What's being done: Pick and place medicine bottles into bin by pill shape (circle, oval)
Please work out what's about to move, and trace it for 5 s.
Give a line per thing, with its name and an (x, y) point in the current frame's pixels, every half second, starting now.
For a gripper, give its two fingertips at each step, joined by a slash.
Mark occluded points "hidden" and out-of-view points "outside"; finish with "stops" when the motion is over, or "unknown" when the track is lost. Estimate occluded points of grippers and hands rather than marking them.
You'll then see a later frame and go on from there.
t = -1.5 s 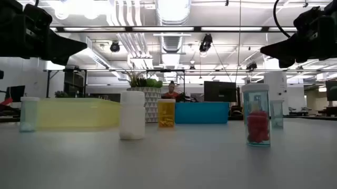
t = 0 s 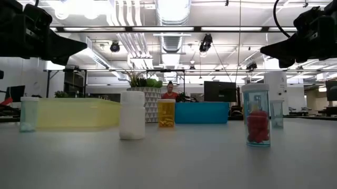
robot's left gripper: (86, 53)/(86, 53) (86, 53)/(86, 53) (86, 53)/(86, 53) (85, 51)/(85, 51) (83, 18)/(83, 18) (85, 21)/(85, 21) (95, 30)/(95, 30) (106, 34)/(106, 34) (73, 46)/(73, 46) (26, 65)/(26, 65) (23, 81)/(30, 81)
robot's right gripper: (261, 61)/(261, 61) (261, 61)/(261, 61) (260, 60)/(260, 60) (261, 58)/(261, 58) (258, 55)/(258, 55) (255, 21)/(255, 21) (248, 21)/(248, 21) (247, 22)/(247, 22) (247, 25)/(247, 25) stops

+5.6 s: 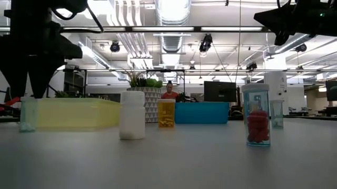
small pale blue pill bottle: (29, 114) (29, 114) (29, 114) (57, 96) (92, 73) (93, 85) (88, 94) (85, 101) (83, 106) hidden hidden
robot's left gripper: (21, 94)/(37, 95) (24, 99)/(41, 101) (28, 100)/(38, 100) (32, 95)/(40, 96) (91, 66)/(96, 63) (93, 78)/(97, 77) (84, 90)/(88, 90) (84, 97)/(87, 97) (81, 97)/(85, 97) (76, 102)/(81, 102) (77, 100)/(83, 100)

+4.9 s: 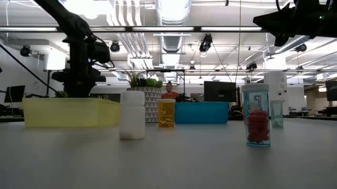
robot's left gripper: (75, 101)/(82, 102) (81, 92)/(87, 92) (104, 62)/(109, 60) (123, 32)/(124, 26) (120, 20)/(118, 17) (111, 17)/(109, 14) (112, 20)/(110, 17) (109, 16)/(107, 13) (102, 15)/(100, 11) (100, 16)/(97, 12) (99, 16)/(97, 12)
robot's right gripper: (246, 31)/(246, 31) (246, 31)/(246, 31) (246, 32)/(246, 32) (245, 42)/(245, 42) (231, 30)/(231, 30) (200, 28)/(200, 28) (171, 39)/(171, 39) (162, 64)/(162, 64) (160, 77)/(162, 78) (166, 89)/(171, 89) (162, 104)/(169, 102)

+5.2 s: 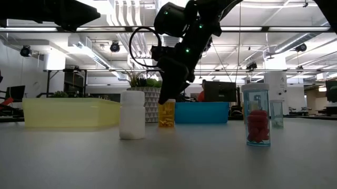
amber pill bottle: (166, 113) (166, 113) (166, 110) (173, 81) (178, 85) (184, 98) (188, 106) (189, 107) hidden hidden hidden
robot's right gripper: (161, 104)/(168, 102) (163, 111)/(169, 109) (164, 108)/(168, 107) (168, 75)/(174, 78) (181, 87)/(189, 88) (182, 98)/(189, 99) (183, 103)/(190, 103) (183, 104)/(191, 104) (184, 105)/(192, 105) (183, 103)/(194, 103) (179, 76)/(188, 78)

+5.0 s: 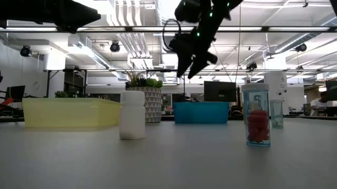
small pale blue pill bottle: (277, 114) (277, 114) (277, 114) (277, 114) (277, 114) (277, 114) (277, 114) (277, 114) (277, 114) (276, 114) (256, 103)
robot's left gripper: (100, 17)/(97, 14) (100, 19)/(97, 15) (103, 25)/(101, 18) (113, 36)/(111, 28) (127, 34)/(126, 25) (140, 34)/(140, 25) (141, 34)/(141, 26) stops
robot's right gripper: (179, 76)/(188, 78) (179, 52)/(186, 57) (188, 47)/(190, 53) (205, 29)/(204, 36) (223, 47)/(222, 53) (248, 77)/(252, 81) (278, 79)/(287, 83) (274, 91)/(284, 93) (273, 104)/(282, 104) (273, 104)/(277, 104) (273, 102)/(277, 103)

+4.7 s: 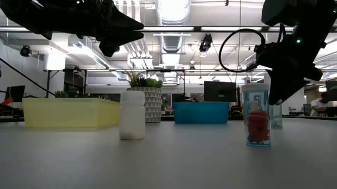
small pale blue pill bottle: (276, 114) (242, 95) (209, 75) (172, 61) (143, 55) (136, 48) (134, 46) (133, 41) (133, 28) (133, 15) (133, 10)
robot's left gripper: (141, 35)/(141, 28) (141, 36)/(141, 28) (141, 36)/(140, 30) (136, 48)/(135, 44) (130, 52)/(129, 49) (130, 56)/(128, 50) (134, 61)/(133, 56) (134, 59)/(134, 57) (136, 46)/(136, 44) (137, 32)/(135, 28) (138, 26)/(136, 22)
robot's right gripper: (273, 104)/(277, 104) (263, 91)/(267, 92) (214, 61)/(218, 63) (170, 50)/(173, 51) (142, 44)/(145, 47) (137, 37)/(140, 39) (135, 35)/(139, 38) (135, 35)/(139, 38) (143, 15)/(148, 23) (141, 8)/(146, 18) (136, 1)/(142, 11)

